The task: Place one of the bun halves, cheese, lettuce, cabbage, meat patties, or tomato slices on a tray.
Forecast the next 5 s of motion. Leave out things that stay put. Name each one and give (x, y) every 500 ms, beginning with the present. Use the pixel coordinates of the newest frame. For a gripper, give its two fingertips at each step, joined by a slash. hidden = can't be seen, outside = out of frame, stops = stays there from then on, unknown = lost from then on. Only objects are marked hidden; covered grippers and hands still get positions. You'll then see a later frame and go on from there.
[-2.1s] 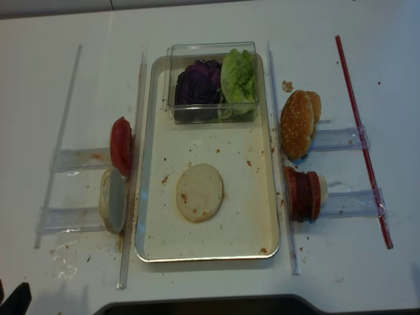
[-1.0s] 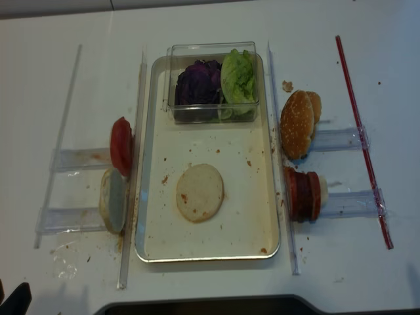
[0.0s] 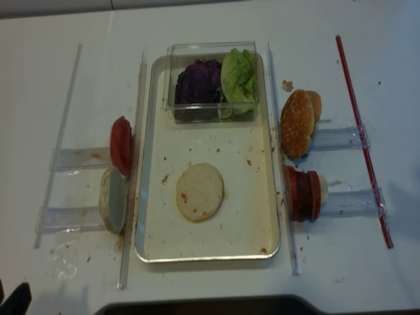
right gripper: outside (398, 49)/(398, 20) (368, 33)/(381, 16) (308, 16)/(341, 16) (235, 46)/(265, 47) (227, 64)/(256, 66) (223, 75)/(250, 78) (221, 84)/(247, 88) (226, 84)/(243, 87) (233, 79)/(237, 80) (229, 64)/(233, 64)

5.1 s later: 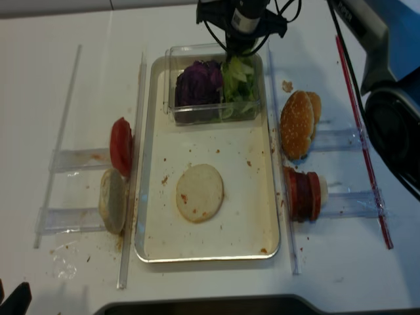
green lettuce leaf: (239, 70) (236, 56) (241, 48) (234, 69) (214, 128) (205, 182) (205, 189) (207, 193) (208, 192) (209, 189) (209, 187)
right gripper: (228, 60)/(232, 60) (226, 38)/(230, 38) (230, 29)/(234, 29) (223, 49)/(227, 49) (203, 105)/(208, 106) (190, 157)/(195, 158) (193, 171)/(198, 172) (194, 191)/(198, 191) (187, 203)/(203, 198) (179, 207)/(209, 197) (180, 206)/(212, 194)

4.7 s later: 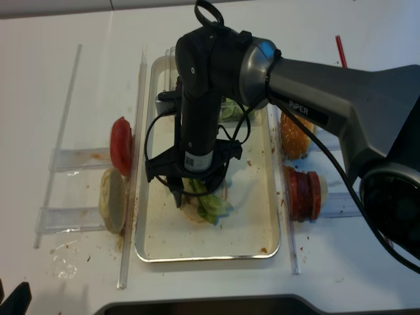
right gripper: (178, 207)/(210, 196) (181, 204)/(213, 193) (184, 188)/(216, 178) (187, 162)/(220, 153) (202, 129)/(236, 122) (282, 61)/(316, 58) (374, 98)/(402, 96) (416, 155)/(419, 153) outside outside outside

